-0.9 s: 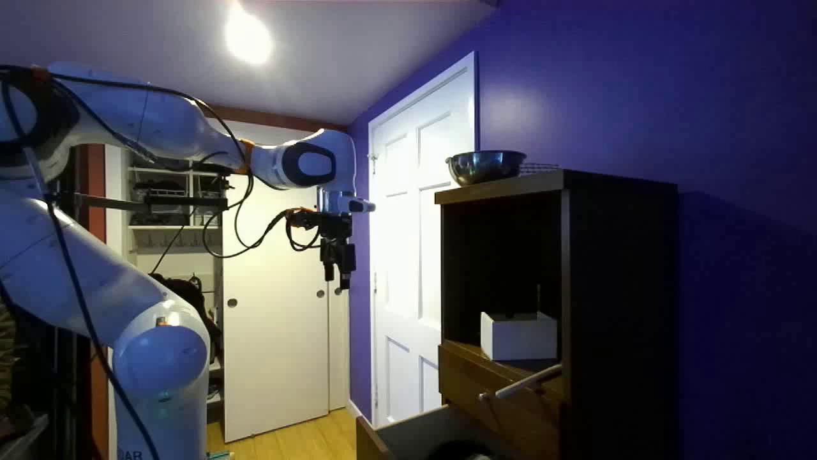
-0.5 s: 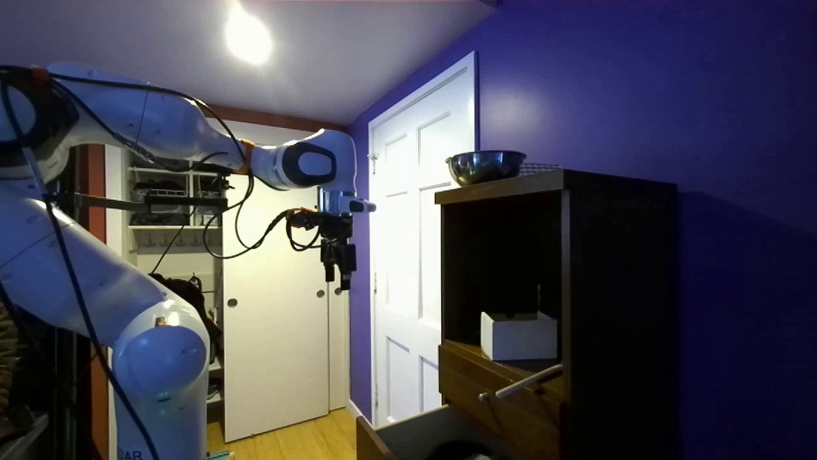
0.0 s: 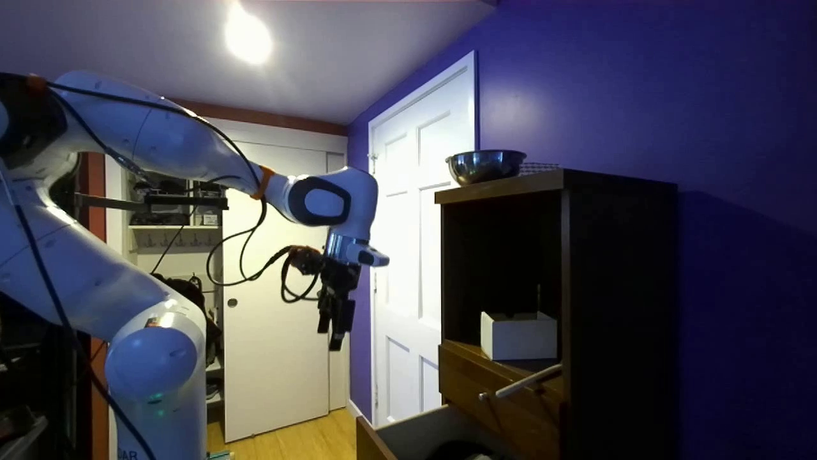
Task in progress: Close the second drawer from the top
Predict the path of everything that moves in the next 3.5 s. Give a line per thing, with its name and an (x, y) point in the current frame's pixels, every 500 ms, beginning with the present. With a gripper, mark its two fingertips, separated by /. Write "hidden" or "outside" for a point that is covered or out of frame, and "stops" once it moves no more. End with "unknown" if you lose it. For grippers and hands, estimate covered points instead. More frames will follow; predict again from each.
dark wooden drawer: (437, 447) (437, 447) (437, 447) (437, 447) (439, 447) (460, 446) (484, 445) (495, 444)
gripper: (333, 355)/(322, 338) (321, 412)/(314, 382) (326, 408)/(317, 379) (372, 452)/(364, 422) outside/(358, 456) outside/(392, 458) outside/(428, 445) (465, 457)/(443, 435)

